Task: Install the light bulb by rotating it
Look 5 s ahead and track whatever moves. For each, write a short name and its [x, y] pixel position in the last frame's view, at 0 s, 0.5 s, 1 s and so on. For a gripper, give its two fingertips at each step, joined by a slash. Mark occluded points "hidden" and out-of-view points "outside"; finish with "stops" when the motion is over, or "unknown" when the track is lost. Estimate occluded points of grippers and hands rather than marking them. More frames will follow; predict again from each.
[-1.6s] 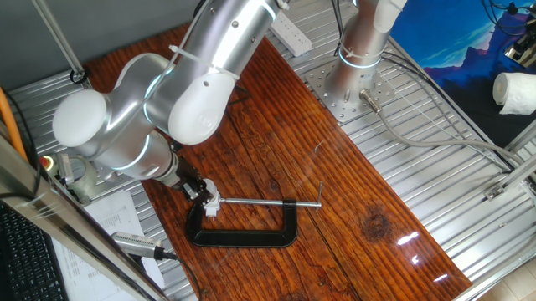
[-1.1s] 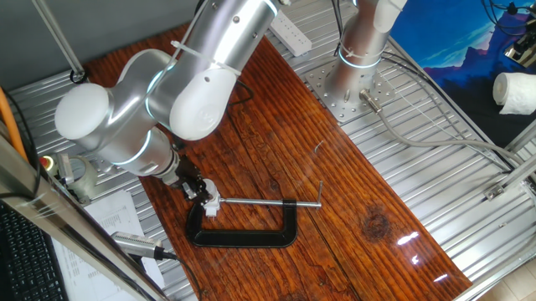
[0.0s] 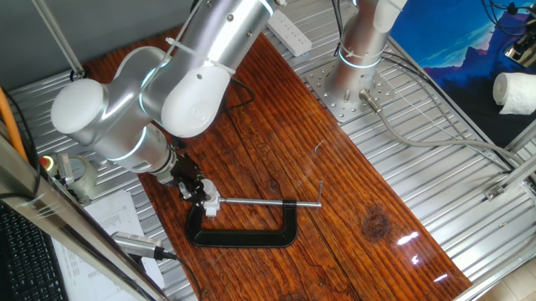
gripper: [207, 196]/[204, 182] [207, 196]/[204, 181] [207, 198]/[202, 180] [210, 201]/[196, 173] [215, 195]/[194, 178] [218, 190]/[191, 184] [216, 185]/[194, 188] [219, 181]/[190, 191] [218, 182]/[191, 192] [215, 185]/[195, 192] [214, 187]/[198, 191]

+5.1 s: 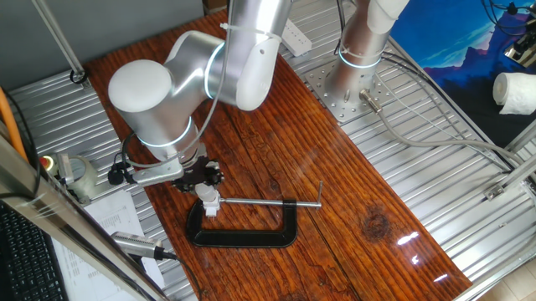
gripper: [214, 187]/[198, 191] [214, 188]/[198, 189] [213, 191]/[198, 186] [212, 193]/[200, 184] [211, 195]/[199, 181] [213, 196]/[199, 178] [216, 195]/[195, 180] [217, 190]/[195, 187] [218, 189]/[196, 194] [219, 191]/[198, 199] [218, 191]/[200, 198]

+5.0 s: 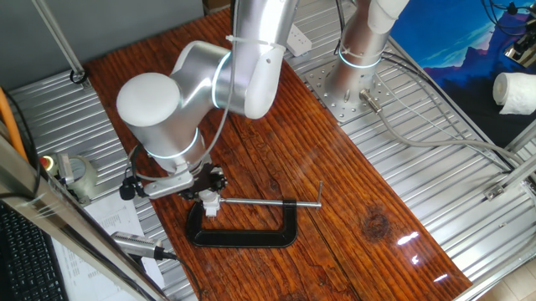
gripper: [217, 192]/[200, 198] [217, 193]/[201, 197] [216, 193]/[199, 195] [214, 193]/[198, 192] [212, 196]/[197, 193] [211, 197]/[197, 192] [211, 198]/[197, 190] [210, 198]/[198, 189] stops

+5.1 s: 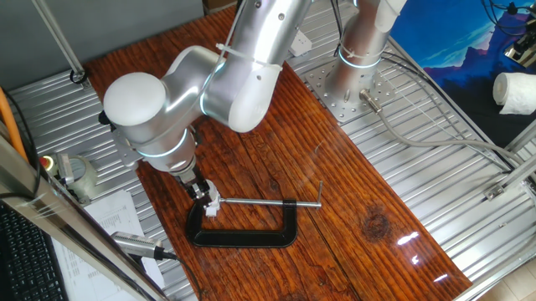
gripper: [207, 200]/[199, 186] [209, 201]/[196, 181] [215, 200]/[189, 180] [214, 194]/[193, 189] [218, 192]/[196, 194] [217, 191]/[200, 195] [217, 192]/[201, 195] [217, 193]/[200, 194] [216, 194]/[200, 191] [214, 195]/[200, 189] [211, 196]/[199, 187]

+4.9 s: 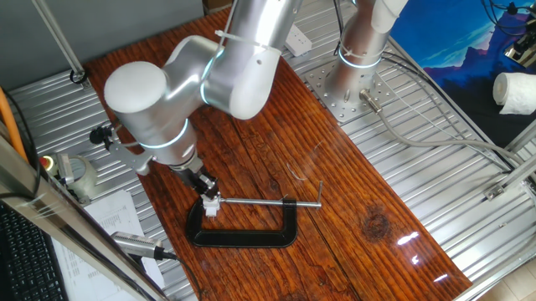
gripper: [211, 195]/[199, 187] [209, 197]/[199, 187] [208, 198]/[200, 186] [207, 198]/[200, 185] [208, 199]/[197, 183] [214, 200]/[189, 179] [219, 194]/[191, 186] [222, 187]/[192, 188] [228, 180]/[198, 185] [226, 181]/[197, 189] [222, 184]/[200, 189]

